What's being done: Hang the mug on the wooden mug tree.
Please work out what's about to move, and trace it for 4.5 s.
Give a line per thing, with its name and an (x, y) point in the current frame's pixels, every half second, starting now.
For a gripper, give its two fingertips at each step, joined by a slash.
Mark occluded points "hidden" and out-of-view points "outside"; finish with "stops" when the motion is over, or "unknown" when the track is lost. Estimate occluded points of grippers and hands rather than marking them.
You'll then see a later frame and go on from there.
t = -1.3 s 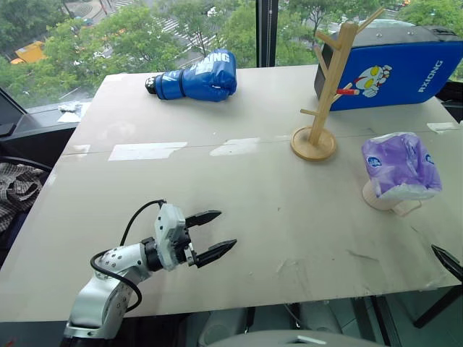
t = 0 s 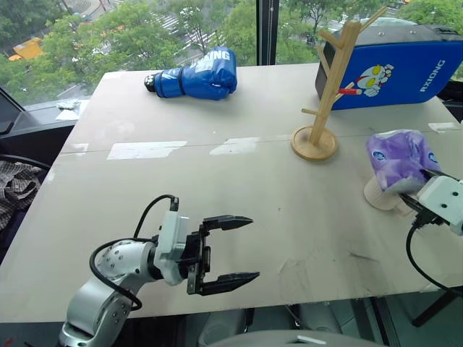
purple tissue pack: (402, 162) hidden hidden (455, 180) (452, 177) (452, 177) (452, 177) (450, 177) (449, 178) (446, 177)
pale pink HOME mug: (392, 186) (392, 186) (392, 186) (392, 186) (393, 184) (396, 183) (395, 179) (373, 148) (351, 117) (336, 100)
left gripper: (253, 220)/(260, 273) (259, 220)/(267, 276) (264, 209)/(274, 267) (261, 201)/(272, 256) (251, 207)/(260, 260) (249, 207)/(260, 258) (249, 203)/(262, 252) (239, 191)/(258, 234) (229, 179)/(254, 216) (223, 172)/(252, 205)
right gripper: (400, 194)/(422, 170) outside outside (424, 209)/(447, 200) (389, 210)/(423, 200) (404, 199)/(425, 191) (414, 180)/(424, 175) (393, 143)/(401, 137) (372, 105)/(378, 98) (357, 82)/(362, 74)

